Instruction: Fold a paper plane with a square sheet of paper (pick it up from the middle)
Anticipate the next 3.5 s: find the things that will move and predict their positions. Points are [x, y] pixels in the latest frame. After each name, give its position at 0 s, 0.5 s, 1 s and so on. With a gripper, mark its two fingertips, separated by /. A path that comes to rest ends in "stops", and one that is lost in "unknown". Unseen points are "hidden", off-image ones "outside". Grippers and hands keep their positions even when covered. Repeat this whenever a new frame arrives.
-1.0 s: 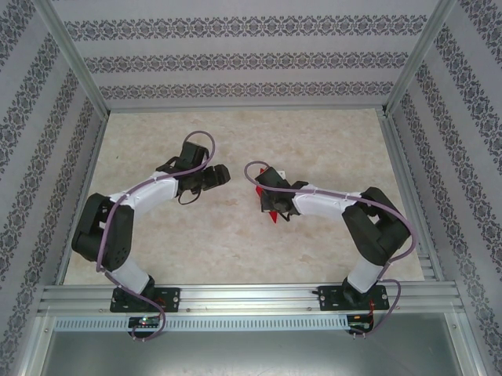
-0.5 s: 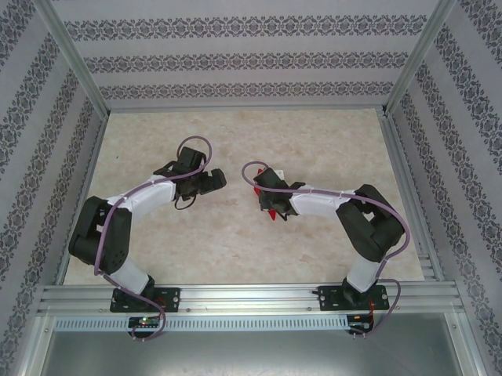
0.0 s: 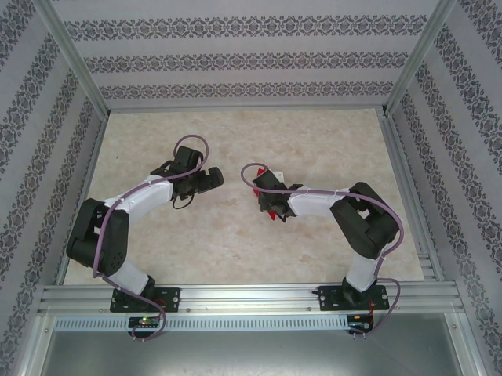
red paper plane: [267, 191] [268, 187] [265, 178] [262, 170] stops
robot's left gripper: [194, 191]/[217, 181] [192, 192]/[215, 182] [189, 190]/[213, 180] [186, 189]/[210, 179] [165, 157]/[192, 148] [126, 184]/[153, 175] [136, 181]/[164, 177] [150, 174]/[176, 175]
robot's right gripper: [268, 201]/[271, 201] [268, 198]/[269, 198] [263, 177]/[264, 177] [261, 179]/[265, 179] [268, 142]/[289, 145] [351, 162]/[379, 173] [344, 164]/[372, 171] [334, 163]/[361, 166]

